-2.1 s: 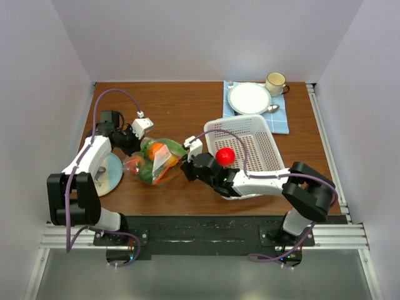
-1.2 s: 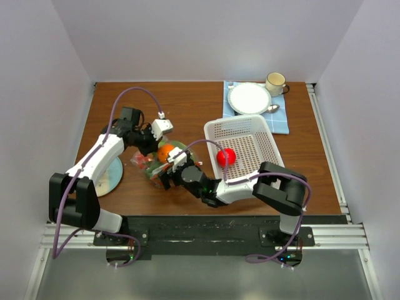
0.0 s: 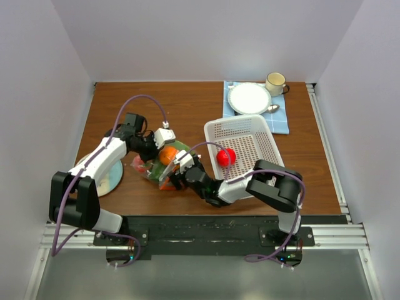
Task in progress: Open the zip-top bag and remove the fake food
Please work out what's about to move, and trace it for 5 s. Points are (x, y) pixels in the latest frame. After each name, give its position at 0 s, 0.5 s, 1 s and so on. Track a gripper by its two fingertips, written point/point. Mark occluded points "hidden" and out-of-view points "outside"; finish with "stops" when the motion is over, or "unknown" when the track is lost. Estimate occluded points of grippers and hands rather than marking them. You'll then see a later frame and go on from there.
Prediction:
clear zip-top bag with orange seal: (164, 164) (165, 158) (165, 155) (161, 152) (160, 152) (160, 154) (162, 154) (168, 156) (165, 154) stops
red toy apple: (226, 157) (226, 157) (226, 157) (228, 157) (228, 157) (228, 157) (230, 155) (232, 143) (238, 148) (234, 155) (226, 151)
toy orange: (168, 156) (174, 155) (176, 156) (175, 154) (176, 156) (179, 158) (198, 145) (232, 153) (258, 171) (264, 177) hidden
toy watermelon slice: (181, 149) (180, 142) (178, 139) (178, 138) (177, 137) (177, 139) (178, 139) stops
dark green toy pepper: (157, 171) (160, 163) (160, 159) (155, 157) (155, 156) (156, 158) (158, 158) (165, 160) stops
red-orange toy peach: (141, 164) (146, 157) (144, 155) (138, 152) (137, 151) (136, 153) (140, 151) (148, 152) (145, 155) stops
round light green toy fruit: (161, 152) (163, 143) (164, 141) hidden (157, 134) (157, 135) (157, 139) (162, 142) (163, 141) (161, 137) (160, 137)
robot's left gripper: (158, 157)/(158, 157) (162, 133)/(162, 133) (159, 155)/(159, 155) (151, 146)/(151, 146) (149, 142)/(149, 142) (150, 143)/(150, 143) (153, 143)/(153, 143) (157, 136)/(157, 136) (154, 144)/(154, 144) (135, 119)/(147, 134) (139, 133)/(151, 144)
robot's right gripper: (172, 175)/(187, 163) (171, 178)/(187, 165) (173, 174)/(189, 162) (176, 168)/(194, 156) (172, 164)/(189, 152) (171, 167)/(183, 157) (183, 145)/(199, 136) (224, 156)/(246, 153) (190, 156)/(212, 146) (182, 168)/(201, 156) (184, 155)/(203, 144)

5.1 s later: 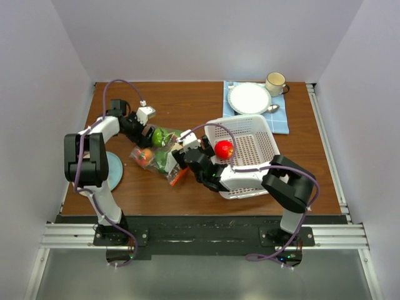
clear zip-top bag with orange seal: (162, 154) (160, 151) (162, 153) (163, 153) (167, 153) (166, 163) (167, 158) (172, 161) (166, 161) (163, 157) (162, 157)
white perforated basket: (245, 156) (255, 156) (256, 156) (256, 156) (256, 156) (256, 156) (256, 156) (252, 157) stops
red toy apple: (224, 149) (233, 149) (234, 149) (234, 149) (234, 149) (234, 149) hidden (228, 145) stops
yellow toy lemon: (177, 150) (174, 151) (175, 152) (176, 151) hidden hidden (226, 151) (254, 161) (261, 165) stops
toy watermelon slice: (179, 139) (181, 139) (180, 141) (180, 139) (188, 139) (183, 148) (180, 153) (185, 159) (183, 160) (180, 157) (179, 156)
dark green toy pepper: (162, 161) (157, 158) (158, 160) (159, 161) (161, 160) (168, 172) (165, 166) (168, 167) (164, 166) (162, 164) (162, 163)
red-orange toy peach: (144, 157) (141, 150) (143, 152) (145, 152) (147, 150) (151, 169) (148, 161) (151, 158) (146, 160) stops
round light green toy fruit: (160, 137) (159, 134) (162, 136) (166, 137) (171, 138) (168, 149) (164, 144) (171, 147) (168, 146) (166, 146) (165, 147)
robot's left gripper: (139, 134)/(151, 145) (148, 139)/(148, 139) (150, 141)/(150, 141) (155, 143)/(155, 143) (163, 146)/(163, 146) (161, 158)/(161, 158) (150, 142)/(150, 142) (158, 141)/(158, 141) (151, 150)/(151, 150) (148, 148)/(148, 148) (147, 150)/(147, 150)
robot's right gripper: (183, 153)/(202, 143) (190, 161)/(208, 152) (179, 166)/(196, 156) (170, 162)/(187, 152) (169, 165)/(185, 155) (179, 168)/(192, 160) (202, 161)/(218, 154) (233, 157)/(254, 156) (208, 163)/(226, 157) (186, 171)/(201, 164) (177, 164)/(194, 157)

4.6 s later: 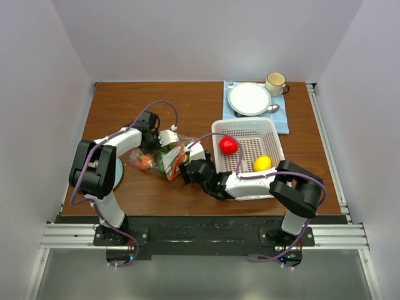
clear zip-top bag with orange seal: (163, 157) (161, 157) (161, 157) (161, 158) (161, 158) (164, 156) (167, 154) (166, 147) (163, 133) (165, 131) (169, 146)
white perforated basket: (249, 159) (249, 159) (249, 159) (249, 159) (249, 159) (249, 159) (249, 159) (250, 159) (241, 159) (235, 159) (235, 159)
red toy apple: (228, 145) (228, 145) (228, 145) (228, 145) (228, 145) (228, 145) (228, 145) (229, 145) (224, 144) (219, 143) (219, 143)
yellow toy lemon: (262, 164) (262, 164) (262, 164) (264, 167) (264, 167) (264, 165) (265, 163) (262, 163) (253, 165) (248, 166) (248, 166)
toy watermelon slice: (179, 157) (179, 156) (179, 155) (179, 157) (178, 157) hidden hidden (245, 160) (236, 160) (231, 161) (231, 161)
dark green toy pepper: (162, 163) (162, 164) (162, 164) (161, 165) (161, 165) (162, 164) (164, 162) (166, 151) hidden hidden (181, 164)
red-orange toy peach: (143, 161) (144, 163) (144, 164) (144, 165) (144, 164) (145, 157) (147, 150) (151, 144) hidden hidden (169, 152)
round light green toy fruit: (166, 146) (165, 147) (164, 147) (164, 148) (166, 147) (170, 145) (175, 142) (181, 137) (180, 124) (183, 126) (189, 147)
robot's left gripper: (148, 148)/(148, 148) (147, 150)/(147, 150) (146, 151)/(146, 151) (146, 152)/(146, 152) (146, 154)/(146, 154) (147, 155)/(147, 155) (147, 153)/(147, 153) (156, 123)/(156, 123) (152, 145)/(152, 145) (158, 124)/(158, 124) (161, 136)/(161, 136)
robot's right gripper: (185, 170)/(201, 162) (177, 163)/(193, 155) (179, 167)/(194, 160) (172, 164)/(188, 156) (174, 162)/(188, 155) (187, 153)/(197, 149) (234, 152)/(247, 150) (222, 158)/(245, 153) (196, 170)/(214, 160) (187, 161)/(206, 152) (197, 159)/(217, 151)

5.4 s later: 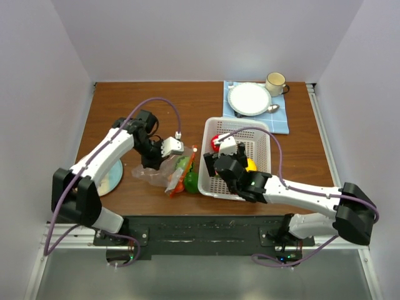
clear zip-top bag with orange seal: (166, 171) (154, 164) stops
white perforated basket: (236, 159) (236, 159) (236, 159) (238, 159) (244, 159) stops
red toy apple: (219, 143) (219, 143) (219, 143) (222, 144) (225, 144) (226, 144) (226, 144) (228, 140) stops
toy orange: hidden hidden (239, 187) (239, 187) hidden hidden (261, 186) stops
yellow toy lemon: (248, 166) (248, 166) (248, 166) (249, 166) (255, 164) (258, 164) hidden (260, 163) (260, 164) (262, 171) (262, 172)
toy watermelon slice: hidden hidden (231, 161) (232, 161) (235, 161) (236, 162) (235, 166) (240, 164) stops
dark green toy pepper: (192, 182) (192, 182) (192, 184) hidden hidden hidden hidden (231, 156) stops
red-orange toy peach: (177, 184) (161, 175) (157, 173) (157, 173) (157, 173) (157, 173) (157, 173) (157, 173) (159, 173) hidden hidden
round light green toy fruit: (184, 165) (167, 159) (164, 158) (163, 157) (163, 157) (163, 157) (163, 157) (163, 157) (166, 157) hidden hidden
robot's left gripper: (159, 168)/(159, 168) (142, 158)/(142, 158) (139, 156)/(139, 156) (139, 156)/(139, 156) (139, 155)/(139, 155) (138, 155)/(138, 155) (138, 154)/(138, 154) (139, 155)/(139, 155) (144, 156)/(144, 156) stops
robot's right gripper: (211, 160)/(233, 153) (223, 172)/(244, 165) (171, 173)/(186, 155) (182, 186)/(194, 167) (192, 190)/(204, 171) (191, 187)/(201, 174) (224, 147)/(242, 142) (198, 153)/(219, 142) (169, 176)/(182, 160) (150, 181)/(161, 163) (152, 183)/(163, 165)

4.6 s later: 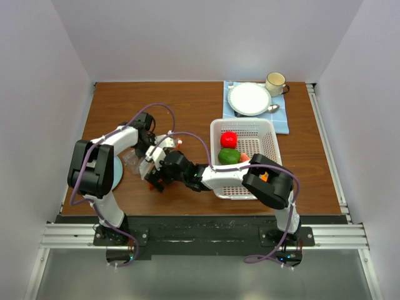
clear zip-top bag with orange seal: (152, 164) (152, 164) (152, 164) (152, 164) (152, 164) (153, 164) (154, 164) (154, 163) (156, 164) (159, 165) (176, 170)
yellow toy lemon: (262, 172) (262, 172) (261, 170) (261, 166) (260, 164) (259, 164) (257, 165) (258, 170) hidden (257, 164) (257, 164)
toy watermelon slice: (241, 164) (241, 164) (241, 164) (242, 165) (240, 168) (239, 170) (239, 169) hidden (238, 169) (235, 173) (235, 175)
red-orange toy peach: hidden hidden hidden (180, 171) (219, 152) (247, 142) (254, 139) stops
round light green toy fruit: hidden (168, 156) (168, 156) (168, 157) (168, 157) hidden hidden hidden (174, 157) (208, 147) (239, 146)
robot's left gripper: (144, 155)/(144, 155) (144, 155)/(144, 155) (143, 155)/(143, 155) (143, 155)/(143, 155) (143, 156)/(143, 156) (144, 156)/(144, 156) (147, 155)/(147, 155) (147, 154)/(147, 154) (148, 154)/(148, 154) (149, 157)/(149, 157) (171, 134)/(175, 153)
robot's right gripper: (151, 182)/(161, 164) (153, 183)/(163, 165) (153, 183)/(162, 167) (171, 183)/(179, 170) (218, 148)/(237, 145) (201, 153)/(222, 144) (170, 173)/(185, 158) (164, 163)/(180, 150) (170, 168)/(182, 158) (205, 154)/(222, 146) (224, 154)/(246, 150)

